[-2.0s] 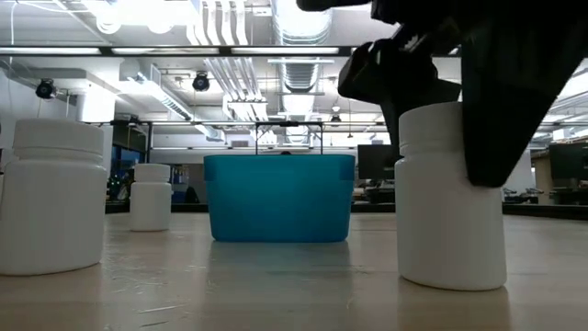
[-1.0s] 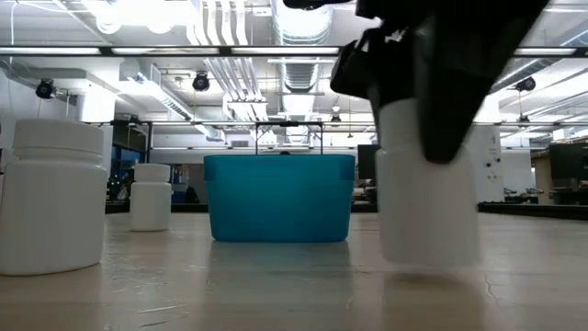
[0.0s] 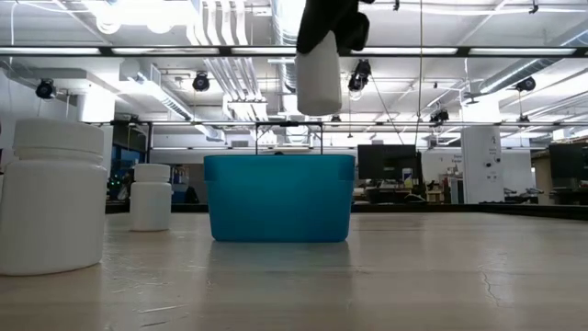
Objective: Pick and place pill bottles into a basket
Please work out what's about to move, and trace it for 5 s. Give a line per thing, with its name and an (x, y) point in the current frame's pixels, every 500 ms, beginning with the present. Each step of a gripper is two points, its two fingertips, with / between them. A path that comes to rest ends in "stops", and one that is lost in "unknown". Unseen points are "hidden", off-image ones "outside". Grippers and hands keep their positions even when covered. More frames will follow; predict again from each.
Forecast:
white pill bottle: (319, 71) (311, 109) (296, 138) (299, 161) (311, 179) hidden hidden hidden hidden hidden hidden
robot's right gripper: (304, 53)/(308, 68) (297, 90)/(297, 98) (284, 122)/(284, 127) (286, 143)/(287, 147) (299, 165)/(299, 167) (300, 163)/(300, 168) (266, 111)/(269, 123) (252, 58)/(264, 71) (253, 30)/(274, 43) (271, 17)/(292, 30) (288, 1)/(308, 14)

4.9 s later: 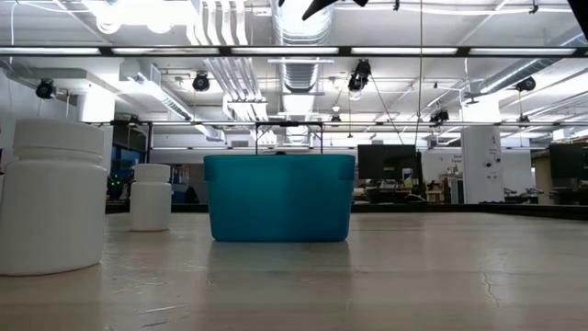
robot's left gripper: outside outside outside (131, 83)/(98, 63) (171, 72)/(153, 51) (181, 76)/(164, 55) (182, 76)/(167, 58) (172, 104)/(154, 92) (167, 118)/(148, 106) (171, 155)/(152, 151) (169, 167)/(149, 166)
robot's right gripper: (282, 7)/(302, 19) outside outside outside outside outside outside outside outside outside outside

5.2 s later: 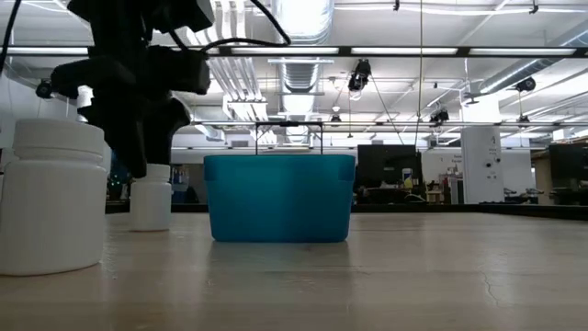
white pill bottle: (151, 198) (151, 198) (151, 198) (168, 170) (190, 136) (212, 102) (230, 118) (248, 134) (266, 150) (262, 168) (262, 174)
robot's left gripper: (165, 172)/(145, 171) (166, 177)/(145, 178) (165, 177)/(150, 177) (170, 155)/(160, 153) (196, 99)/(187, 93) (218, 90)/(210, 84) (249, 110)/(241, 107) (264, 118)/(259, 116) (268, 134)/(263, 133) (263, 150)/(258, 150) (263, 156)/(259, 156)

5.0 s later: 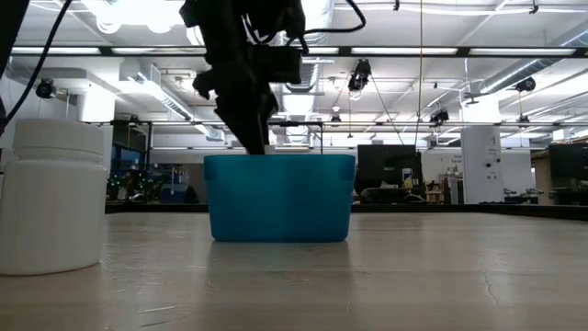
robot's left gripper: (263, 156)/(259, 156) (254, 172)/(250, 173) (260, 171)/(253, 172) (261, 124)/(256, 119) (224, 55)/(214, 38) (158, 24)/outside (117, 52)/(64, 19) (72, 109)/(8, 81) (70, 140)/(9, 122) (66, 161)/(5, 149) (67, 163)/(20, 153)

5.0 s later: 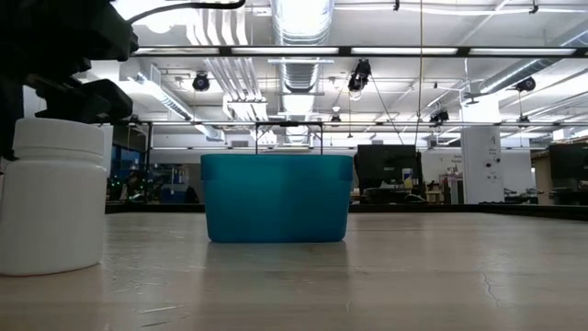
white pill bottle: (22, 196) (34, 177) (79, 138) (144, 118) (202, 108) (230, 122) (250, 140) (262, 152) hidden hidden hidden
robot's left gripper: (67, 163)/(20, 153) (57, 155)/(23, 148) (106, 118)/(82, 109) (157, 92)/(140, 83) (215, 86)/(202, 76) (238, 97)/(227, 88) (259, 109)/(251, 102) (266, 147)/(258, 143) (260, 169)/(251, 167) (261, 158)/(249, 154) (261, 88)/(250, 76)

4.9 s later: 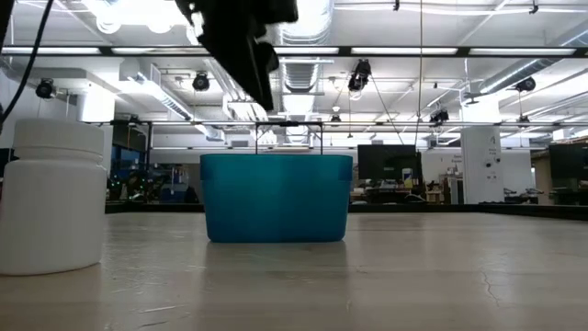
robot's left gripper: (265, 106)/(254, 96) (235, 11)/outside outside (152, 19)/outside (155, 48)/outside (90, 57)/outside (102, 94)/(36, 46) (99, 108)/(33, 64) (100, 138)/(43, 107) (105, 160)/(44, 133) (95, 206)/(33, 196)

